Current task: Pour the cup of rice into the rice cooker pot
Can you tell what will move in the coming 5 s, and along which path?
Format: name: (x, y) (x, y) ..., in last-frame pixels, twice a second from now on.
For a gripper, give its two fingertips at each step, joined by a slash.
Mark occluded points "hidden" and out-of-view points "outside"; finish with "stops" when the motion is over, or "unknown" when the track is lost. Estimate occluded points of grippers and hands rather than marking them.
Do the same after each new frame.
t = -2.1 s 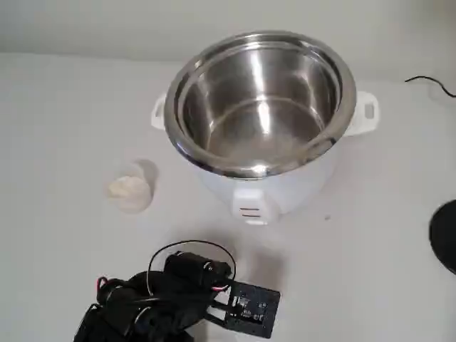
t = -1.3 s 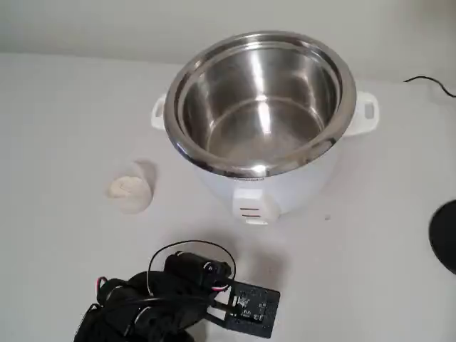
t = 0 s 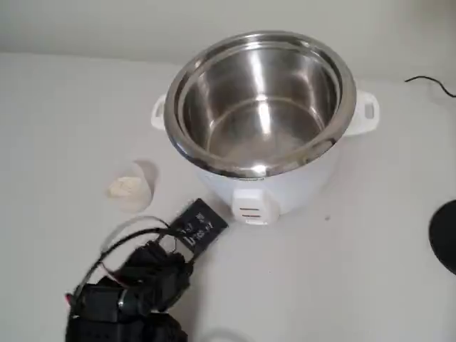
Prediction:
clear plastic cup: (128, 187) (128, 187) (128, 187) (128, 187) (129, 186) (130, 182) (130, 172) (120, 135) (118, 75) (163, 34) (206, 26)
white rice: (129, 192) (129, 192) (129, 192) (129, 192) (130, 191) (130, 190) hidden (122, 142) (120, 84) (163, 41) (208, 42)
black robot gripper: (173, 234)/(181, 239) (63, 168)/(140, 170) (79, 204)/(151, 180) (92, 213)/(160, 187) (99, 208)/(159, 182) (108, 197)/(155, 173) (110, 183)/(154, 165) (98, 145)/(145, 129) (90, 80)/(145, 75) (131, 24)/(183, 48) (180, 0)/(208, 49)

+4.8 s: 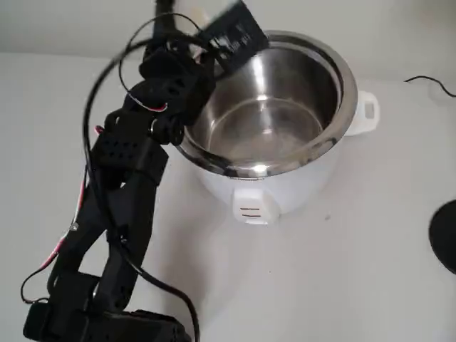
clear plastic cup: (197, 21) (218, 34) (230, 41) (217, 31) (94, 53) (105, 145) (126, 171) (139, 162) (145, 158) stops
white rice: (195, 26) (228, 66) (259, 113) (267, 128) stops
black robot gripper: (165, 0)/(209, 45) (202, 1)/(208, 56) (225, 3)/(203, 63) (209, 0)/(194, 53) (62, 41)/(114, 74) (76, 150)/(132, 153) (104, 184)/(150, 167) (115, 175)/(161, 151) (108, 182)/(162, 159) (89, 171)/(158, 163) (125, 158)/(176, 189)

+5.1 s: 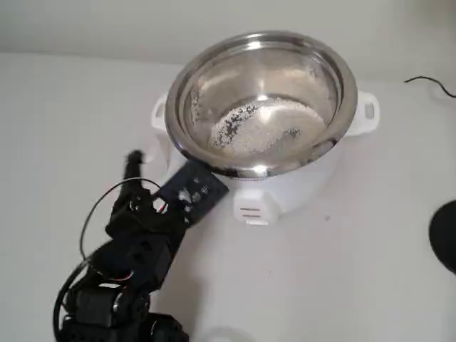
black robot gripper: (135, 155)/(181, 196) (209, 234)/(214, 241) (220, 262)/(222, 269) stops

